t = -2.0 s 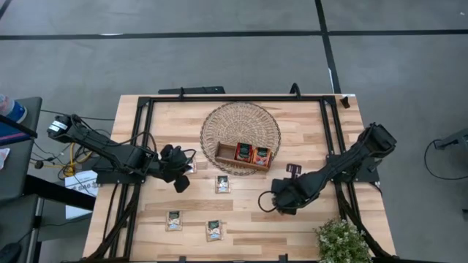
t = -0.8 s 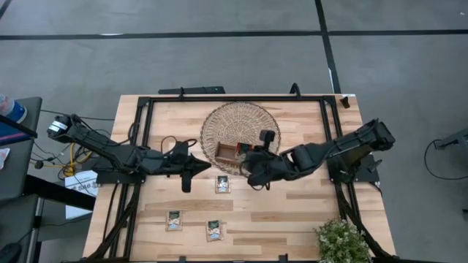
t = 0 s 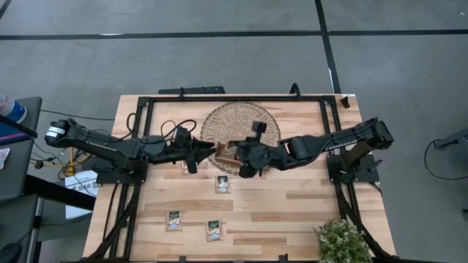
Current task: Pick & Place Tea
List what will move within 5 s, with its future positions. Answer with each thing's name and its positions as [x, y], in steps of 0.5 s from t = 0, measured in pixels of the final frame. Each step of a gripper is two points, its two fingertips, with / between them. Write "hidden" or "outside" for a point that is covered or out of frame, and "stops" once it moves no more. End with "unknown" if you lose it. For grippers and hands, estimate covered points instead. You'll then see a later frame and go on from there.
beige tea bag: [230, 152] [226, 150] [223, 150] [220, 151] [216, 152] [216, 150] [216, 150] [218, 150] [221, 150] [226, 149] [227, 144]
robot's left gripper: [215, 144]/[216, 149] [217, 139]/[219, 144] [217, 141]/[219, 145] [217, 142]/[219, 147] [218, 144]/[219, 149] [217, 145]/[219, 149] [220, 147]/[220, 148] [220, 148]/[220, 148] [219, 147]/[219, 147] [230, 145]/[230, 145] [230, 142]/[230, 142]
robot's right gripper: [235, 142]/[235, 142] [236, 139]/[236, 139] [229, 146]/[229, 146] [228, 148]/[228, 148] [226, 147]/[226, 147] [224, 146]/[224, 146] [223, 147]/[223, 147] [224, 150]/[224, 148] [246, 153]/[247, 143] [258, 161]/[259, 152] [261, 167]/[262, 159]

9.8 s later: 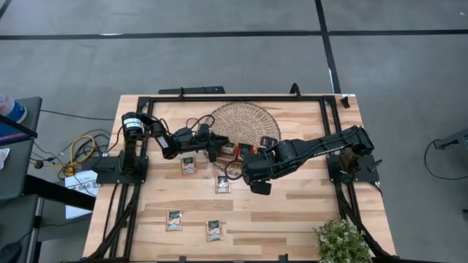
robot's left gripper: [228, 139]/[229, 141] [228, 134]/[229, 136] [213, 141]/[213, 144] [194, 149]/[195, 152] [186, 156]/[188, 159] [184, 160]/[186, 163] [187, 154]/[188, 158] [187, 157]/[188, 160] stops
robot's right gripper: [255, 169]/[257, 162] [256, 169]/[257, 162] [258, 173]/[259, 165] [268, 161]/[269, 153] [284, 152]/[285, 145] [296, 154]/[296, 147] [298, 153]/[297, 146] [299, 156]/[297, 149] [305, 156]/[303, 149] [299, 162]/[297, 157] [302, 164]/[298, 159]

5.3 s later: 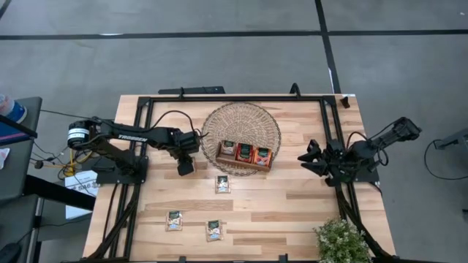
robot's left gripper: [188, 157]/[189, 161] [188, 157]/[189, 160] [189, 160]/[189, 163] [190, 158]/[191, 161] [190, 156]/[191, 160] [191, 155]/[192, 158] [190, 157]/[190, 160] [190, 157]/[190, 157] [188, 157]/[188, 157] [191, 149]/[191, 149] [191, 147]/[191, 147]
robot's right gripper: [301, 165]/[298, 159] [307, 172]/[303, 166] [313, 170]/[308, 163] stops

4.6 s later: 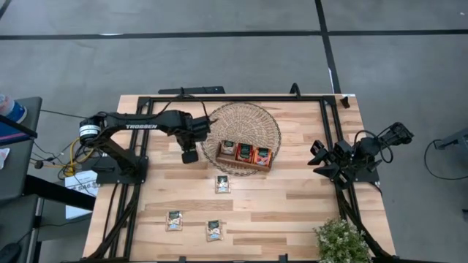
robot's left gripper: [190, 147]/[190, 147] [192, 148]/[192, 148] [193, 148]/[193, 150] [192, 144]/[193, 151] [191, 144]/[193, 151] [191, 149]/[192, 155] [190, 149]/[190, 149] [193, 128]/[193, 128] [219, 134]/[219, 134] [231, 138]/[231, 138] [228, 142]/[228, 142]

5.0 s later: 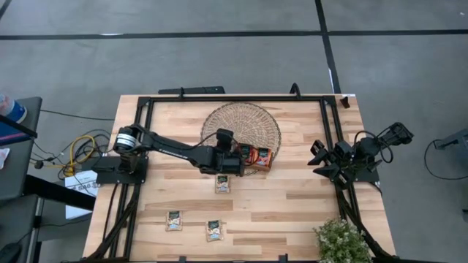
robot's left gripper: [228, 142]/[228, 142] [227, 142]/[227, 142] [227, 144]/[227, 144] [227, 145]/[227, 145] [228, 141]/[227, 146] [224, 132]/[222, 137] [221, 166]/[223, 174] [223, 173]/[223, 180] [225, 175]/[225, 182] [222, 175]/[222, 182] [222, 173]/[222, 179]
robot's right gripper: [313, 171]/[308, 165] [314, 172]/[309, 166] [314, 172]/[309, 166] [314, 172]/[309, 166] [314, 172]/[309, 166] [314, 172]/[309, 166] [314, 172]/[309, 166] [316, 174]/[310, 168] [317, 176]/[311, 170] stops

